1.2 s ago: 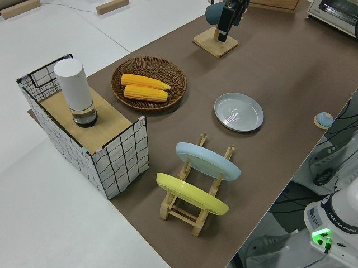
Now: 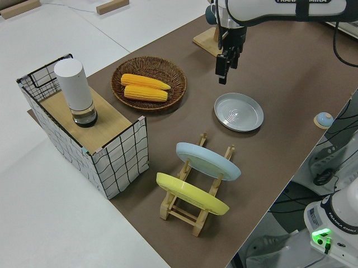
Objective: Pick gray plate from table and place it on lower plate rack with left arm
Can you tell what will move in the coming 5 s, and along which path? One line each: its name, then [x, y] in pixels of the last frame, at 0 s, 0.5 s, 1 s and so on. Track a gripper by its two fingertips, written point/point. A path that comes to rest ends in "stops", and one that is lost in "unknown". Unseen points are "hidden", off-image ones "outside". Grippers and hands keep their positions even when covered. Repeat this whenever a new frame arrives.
gray plate: [239, 112] [239, 112] [239, 112] [239, 112] [234, 109] [229, 105] [224, 103] [223, 107] [223, 113] [224, 123] [225, 132]
black robot gripper: [222, 83]/[234, 68] [219, 108]/[231, 94] [220, 119]/[229, 107] [222, 126]/[229, 118] [221, 122]/[226, 116] [219, 115]/[222, 111] [217, 109]/[219, 106] [217, 107]/[218, 105] [218, 109]/[219, 107] [221, 115]/[222, 113] [224, 121]/[224, 119]

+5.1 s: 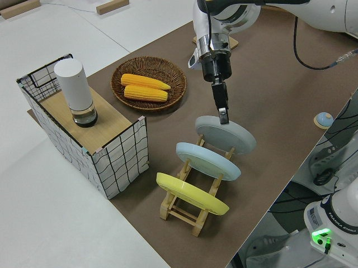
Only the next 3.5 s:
black robot gripper: [224, 123]/[225, 121] [226, 120]/[227, 117] [225, 113]/[227, 110] [225, 106]/[227, 103] [224, 99]/[227, 95] [226, 70]/[230, 63] [227, 48]/[233, 38] [233, 28]/[242, 17]

